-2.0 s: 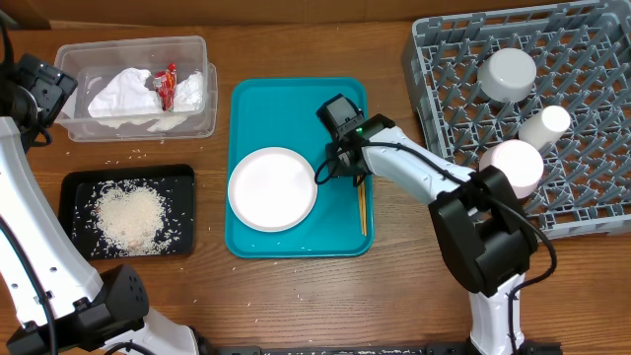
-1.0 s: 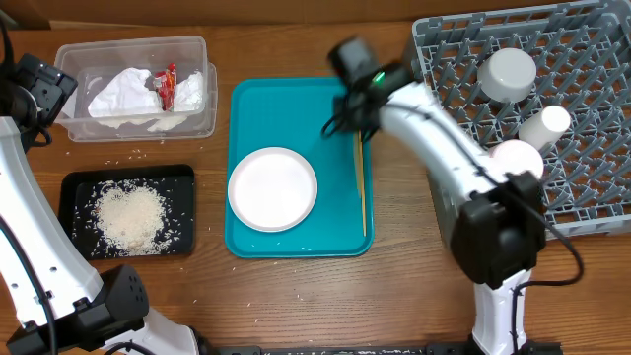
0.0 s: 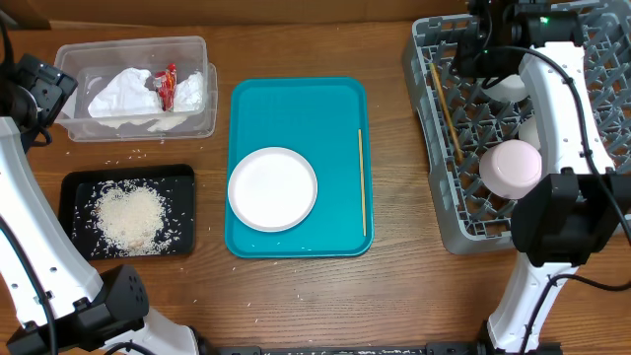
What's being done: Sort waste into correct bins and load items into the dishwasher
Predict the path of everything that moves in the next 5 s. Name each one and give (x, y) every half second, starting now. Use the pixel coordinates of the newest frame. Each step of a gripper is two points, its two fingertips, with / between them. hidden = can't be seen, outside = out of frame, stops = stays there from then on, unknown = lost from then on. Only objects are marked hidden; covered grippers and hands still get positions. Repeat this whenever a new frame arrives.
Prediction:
wooden chopstick: (362, 182) (362, 182) (362, 182) (362, 182) (362, 182) (376, 169) (412, 135) (447, 102) (465, 90) (456, 110) (449, 128)
robot's right gripper: (454, 65)/(467, 66) (417, 83)/(426, 84) (341, 131)/(371, 132) (345, 156)/(365, 157) (348, 159)/(369, 160) (349, 166)/(365, 166) (359, 171)/(359, 171) (426, 69)/(426, 69) (459, 76)/(464, 76) (441, 78)/(456, 80) (333, 103)/(368, 108)

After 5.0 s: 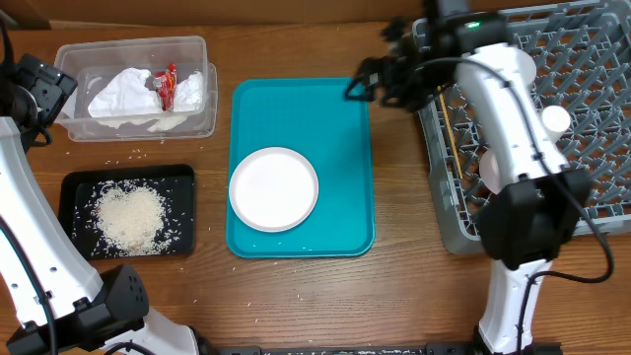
pale pink plate: (273, 189) (273, 189) (273, 189) (273, 189) (296, 158) (338, 100) (402, 57) (484, 28) (479, 34) (473, 49) (473, 51)
robot's right gripper: (341, 99)/(377, 105) (273, 137)/(312, 135) (300, 173)/(329, 175) (304, 184)/(327, 187) (312, 193)/(324, 195) (347, 147)/(347, 147) (516, 41)/(516, 41) (542, 40)/(542, 40) (527, 47)/(527, 47) (512, 59)/(518, 61) (479, 17)/(534, 38)

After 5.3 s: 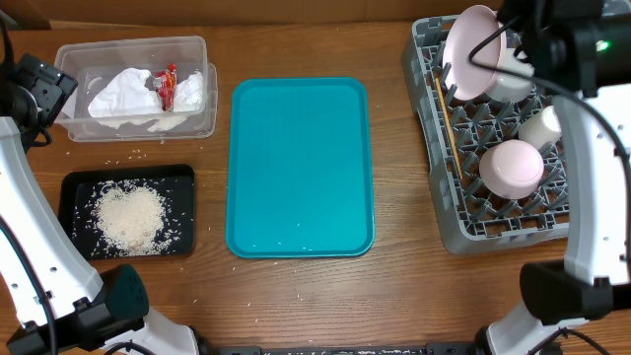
robot's right gripper: outside/(552, 2) (533, 33)/(533, 33) (491, 39)/(491, 39) (504, 10)/(504, 10) (465, 36)/(468, 37) (479, 88)/(479, 88) (492, 115)/(493, 116) (447, 203)/(502, 224) (427, 216)/(477, 240) (418, 179)/(463, 190) (417, 203)/(458, 193)

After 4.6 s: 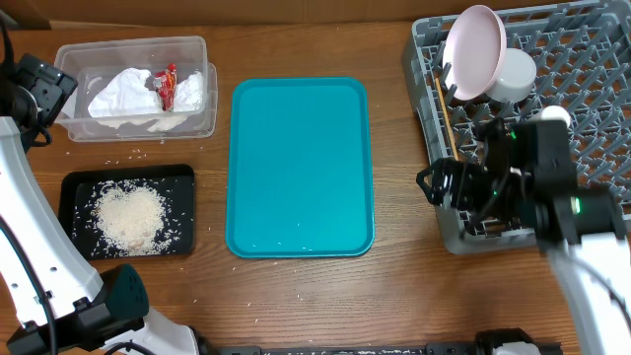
robot's left gripper: (23, 150)/(59, 93) (23, 150)/(59, 93) (23, 150)/(59, 93) (23, 150)/(59, 93) (23, 150)/(59, 93) (23, 150)/(59, 93) (23, 150)/(59, 93) (23, 150)/(59, 93) (22, 149)/(61, 94) (51, 151)/(98, 101) (110, 177)/(155, 140)
robot's right gripper: (419, 179)/(463, 187) (416, 205)/(457, 192) (419, 211)/(462, 193) (437, 206)/(483, 194) (452, 201)/(502, 198) stops

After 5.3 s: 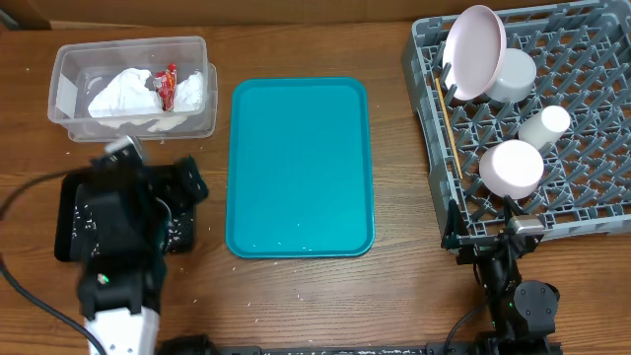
robot's left gripper: (144, 183)/(192, 161) (170, 208)/(217, 199) (182, 213)/(231, 210) (175, 210)/(227, 207) stops

